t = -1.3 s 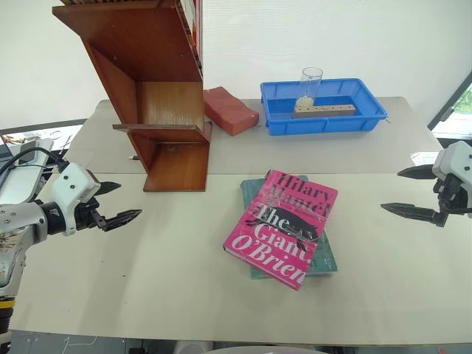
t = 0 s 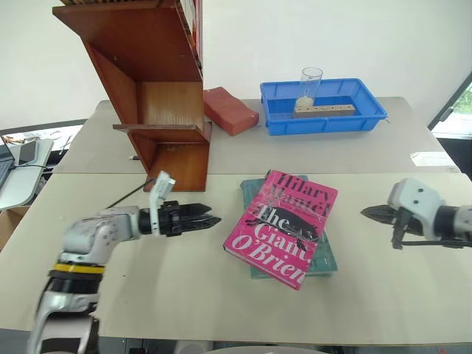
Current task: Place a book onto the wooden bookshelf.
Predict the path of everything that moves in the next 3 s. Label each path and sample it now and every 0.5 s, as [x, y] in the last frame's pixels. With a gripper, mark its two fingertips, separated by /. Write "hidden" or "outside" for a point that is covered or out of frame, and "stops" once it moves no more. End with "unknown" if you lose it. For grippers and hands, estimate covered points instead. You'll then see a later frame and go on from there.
pink book: [282, 225] [276, 225] [266, 218] [279, 134] [241, 89] [198, 105] [189, 113]
left gripper: [212, 209]/[221, 219] [244, 209]/[253, 210] [239, 205]/[247, 204] [247, 133]/[260, 142] [215, 87]/[227, 101] [181, 97]/[190, 110] [168, 100]/[177, 124]
right gripper: [361, 211]/[361, 213] [322, 214]/[322, 215] [307, 209]/[306, 211] [344, 188]/[343, 190] [350, 147]/[349, 149] [328, 128]/[327, 130] [322, 127]/[321, 129]

